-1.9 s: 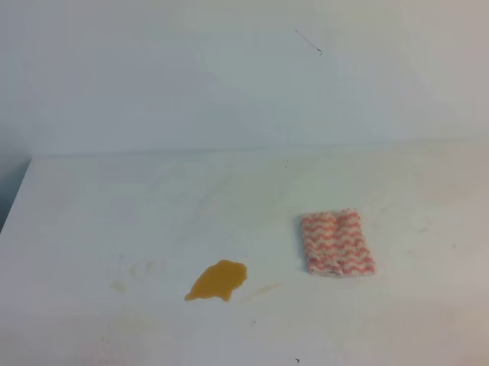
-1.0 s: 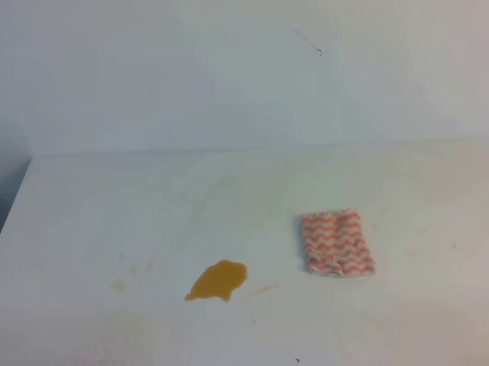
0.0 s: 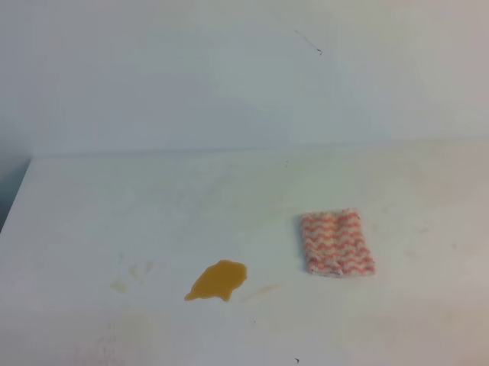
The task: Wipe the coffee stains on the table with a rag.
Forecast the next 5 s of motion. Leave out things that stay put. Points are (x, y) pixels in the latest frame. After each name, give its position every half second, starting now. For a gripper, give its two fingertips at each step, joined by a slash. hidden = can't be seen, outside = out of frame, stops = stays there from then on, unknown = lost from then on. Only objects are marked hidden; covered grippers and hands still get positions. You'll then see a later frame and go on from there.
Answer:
black robot gripper: outside outside outside outside outside outside outside outside outside (309, 242)/(328, 249) (306, 256)/(326, 266)

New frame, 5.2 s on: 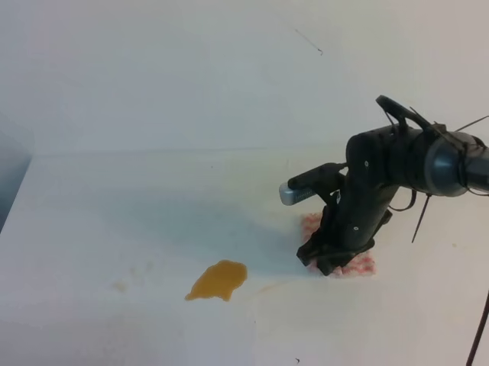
pink and white zigzag rag: (337, 243) (272, 247) (209, 275) (235, 273) (302, 242) (327, 229) (323, 230) (319, 232) stops
black robot gripper: (304, 263)/(325, 274) (252, 247)/(270, 263) (193, 296)/(207, 299) (212, 304)/(231, 304) (272, 251)/(298, 267) (299, 238)/(323, 249) (295, 219)/(315, 232) (290, 191)/(309, 204) (331, 103)/(342, 126) (437, 144)/(445, 164) outside

